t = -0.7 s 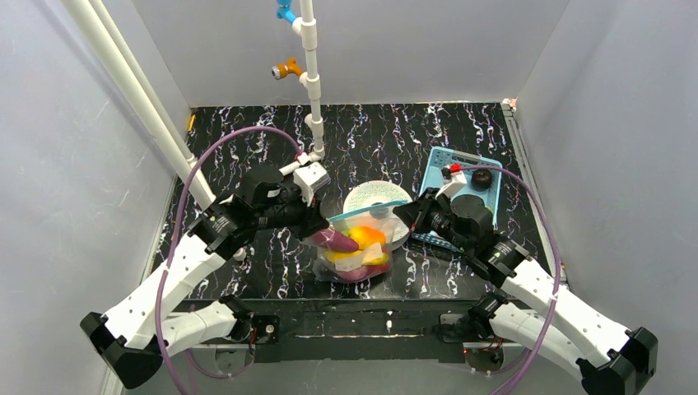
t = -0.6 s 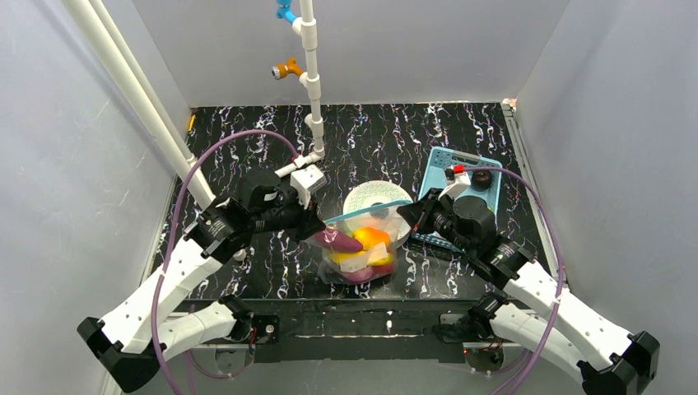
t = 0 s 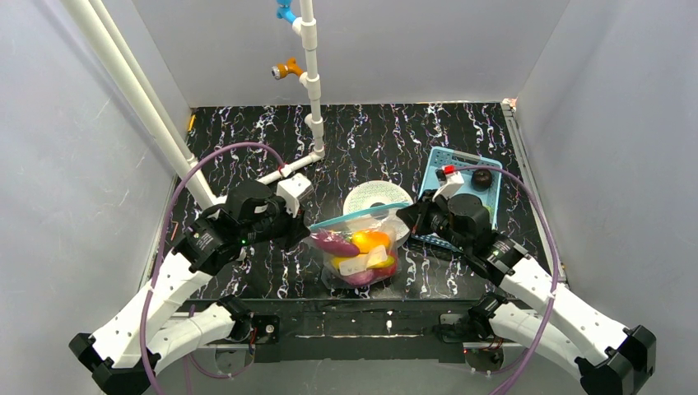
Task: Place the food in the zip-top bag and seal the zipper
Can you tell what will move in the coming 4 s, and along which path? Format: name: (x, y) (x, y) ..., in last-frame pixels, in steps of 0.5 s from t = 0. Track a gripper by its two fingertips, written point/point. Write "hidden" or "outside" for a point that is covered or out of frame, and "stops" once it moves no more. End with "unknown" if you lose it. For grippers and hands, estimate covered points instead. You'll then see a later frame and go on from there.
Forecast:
clear zip-top bag filled with toy food: (358, 245) (350, 251) (329, 251) (313, 237) (303, 231) (304, 240) stops
robot's left gripper: (309, 228)/(309, 229) (294, 213)/(313, 235) (287, 183)/(309, 213) (267, 183)/(294, 218) (261, 188)/(288, 223) (266, 189)/(292, 223) (262, 183)/(291, 215) (216, 164)/(257, 187) (167, 152)/(218, 164)
robot's right gripper: (400, 210)/(400, 210) (384, 217)/(384, 217) (343, 208)/(343, 208) (312, 182)/(312, 182) (307, 180)/(307, 180) (316, 209)/(316, 209) (309, 176)/(331, 173) (376, 146)/(412, 137) (482, 141)/(527, 144)

